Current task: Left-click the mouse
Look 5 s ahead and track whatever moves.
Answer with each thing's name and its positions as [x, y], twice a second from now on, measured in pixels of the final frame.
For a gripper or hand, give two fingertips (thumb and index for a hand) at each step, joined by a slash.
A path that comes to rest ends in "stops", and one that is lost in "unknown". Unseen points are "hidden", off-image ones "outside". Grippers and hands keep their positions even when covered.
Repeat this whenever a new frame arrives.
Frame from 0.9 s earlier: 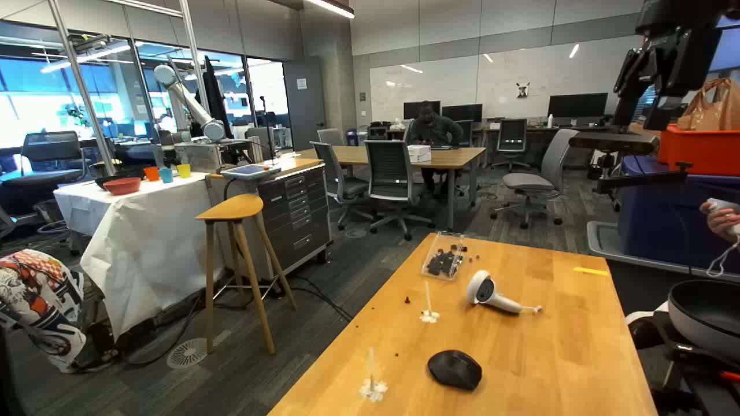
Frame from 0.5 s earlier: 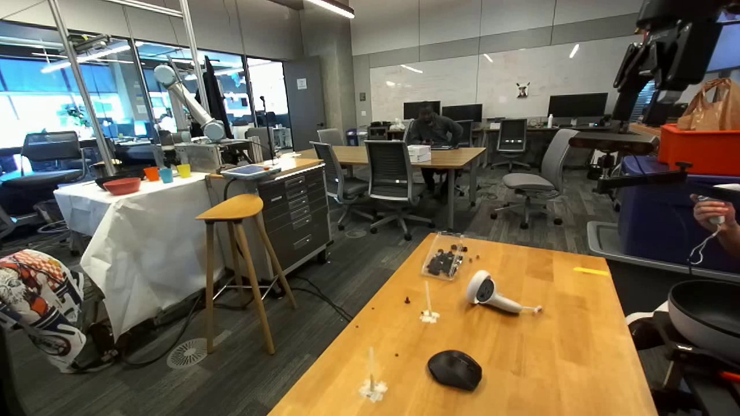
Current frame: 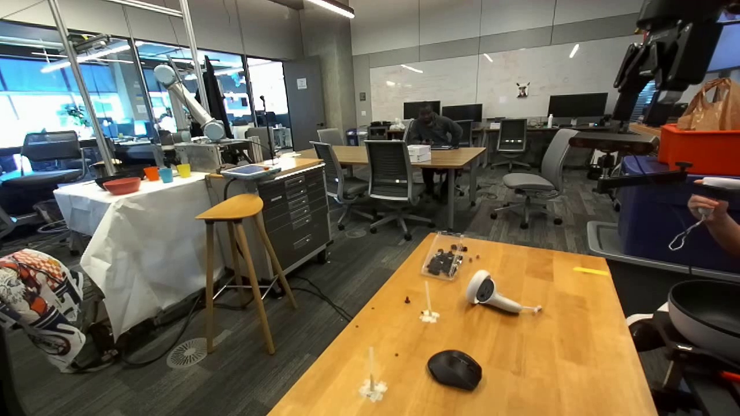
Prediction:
human hand: [701, 199]/[689, 203] [683, 195]/[670, 202] [659, 203]/[644, 205] [650, 229]/[633, 229] [645, 253]/[627, 251] [649, 269]/[628, 267] [653, 283]/[632, 281] [649, 296]/[630, 293] [644, 306]/[624, 302] [644, 318]/[625, 313] [647, 324]/[630, 320]
gripper: [620, 120]/[650, 125] [596, 114]/[619, 121] [543, 130]/[549, 141] [511, 189]/[511, 204] [504, 242]/[504, 246] [500, 269]/[500, 274] [495, 296]/[496, 301] [490, 319]/[492, 325] [482, 333]/[483, 339] [474, 338]/[476, 344] [467, 346]/[468, 352]

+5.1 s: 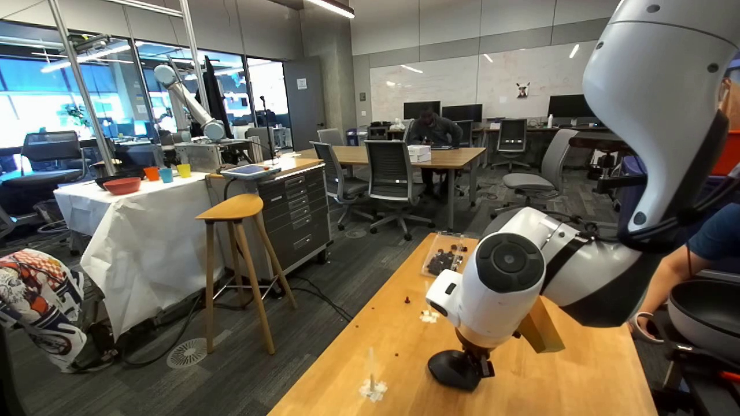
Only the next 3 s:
human hand: [647, 325]/[630, 321] [647, 321]/[630, 321] [677, 270]/[660, 270] [660, 235]/[641, 235] [653, 196]/[636, 200] [650, 192]/[635, 199] [649, 191]/[634, 198]
gripper: [466, 348]/[468, 354] [464, 349]/[466, 355] [457, 357]/[459, 364] [450, 331]/[451, 336] [466, 277]/[467, 281] [503, 210]/[505, 212] [505, 175]/[504, 176]

